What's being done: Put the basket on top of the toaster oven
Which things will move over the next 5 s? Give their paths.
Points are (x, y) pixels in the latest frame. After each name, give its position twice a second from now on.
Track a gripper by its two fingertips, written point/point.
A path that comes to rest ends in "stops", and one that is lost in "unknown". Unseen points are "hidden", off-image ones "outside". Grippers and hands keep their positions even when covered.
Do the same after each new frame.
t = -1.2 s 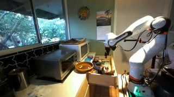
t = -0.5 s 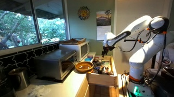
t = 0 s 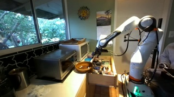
round wicker basket: (84, 67) (84, 67) (84, 67) (84, 67) (84, 67) (88, 63) (90, 52) (86, 45) (79, 41) (74, 38) (72, 39)
gripper: (97, 58)/(93, 58) (97, 63)/(93, 62) (96, 62)/(92, 62) (94, 65)/(91, 65) (92, 65)/(91, 65) (96, 62)/(96, 62) (97, 50)/(96, 50) (96, 49)/(95, 48) (87, 44)/(86, 43) (82, 41)/(82, 40) (81, 42)/(80, 41)

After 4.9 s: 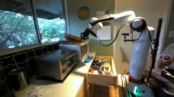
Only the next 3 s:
round wicker basket: (73, 38) (66, 42) (60, 45) (58, 47) (57, 49) (58, 51) (58, 51)
gripper: (82, 41)/(81, 41) (76, 45)/(75, 45) (70, 45)/(69, 45) (69, 47)/(68, 47) (68, 47)/(68, 47) (70, 48)/(68, 48) (71, 37)/(65, 35)

